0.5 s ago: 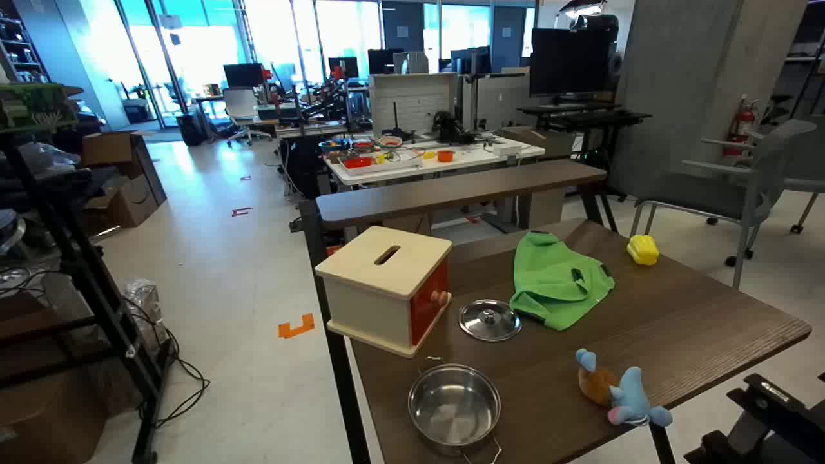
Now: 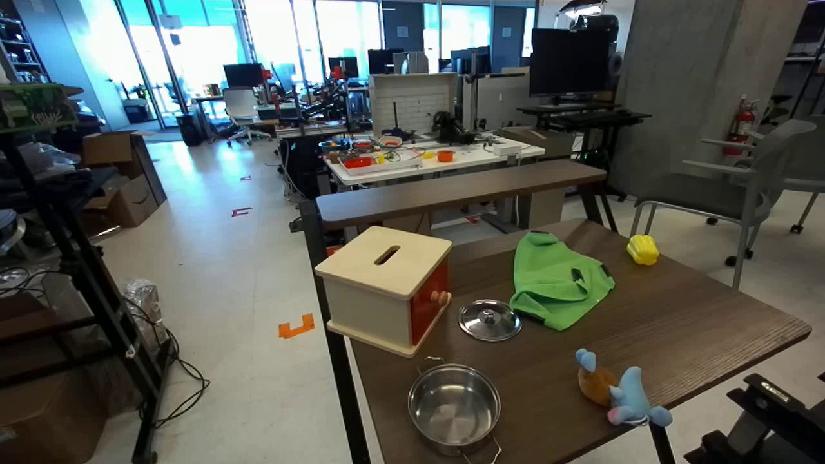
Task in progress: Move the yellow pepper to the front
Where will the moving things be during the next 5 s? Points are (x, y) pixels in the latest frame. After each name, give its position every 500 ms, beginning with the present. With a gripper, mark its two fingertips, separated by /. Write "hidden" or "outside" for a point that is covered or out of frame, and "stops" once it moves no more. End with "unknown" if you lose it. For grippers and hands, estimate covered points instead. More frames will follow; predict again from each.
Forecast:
yellow pepper: (643, 250) (643, 250) (643, 250) (643, 250) (643, 250) (643, 250) (643, 248) (642, 245) (642, 241) (675, 237) (733, 279)
gripper: outside outside outside (738, 103)/(682, 103) (709, 195)/(658, 197) (681, 229)/(633, 230) (678, 239)/(630, 239) (669, 249)/(630, 249) (654, 248)/(628, 248) (679, 233)/(653, 237) (738, 283)/(717, 298)

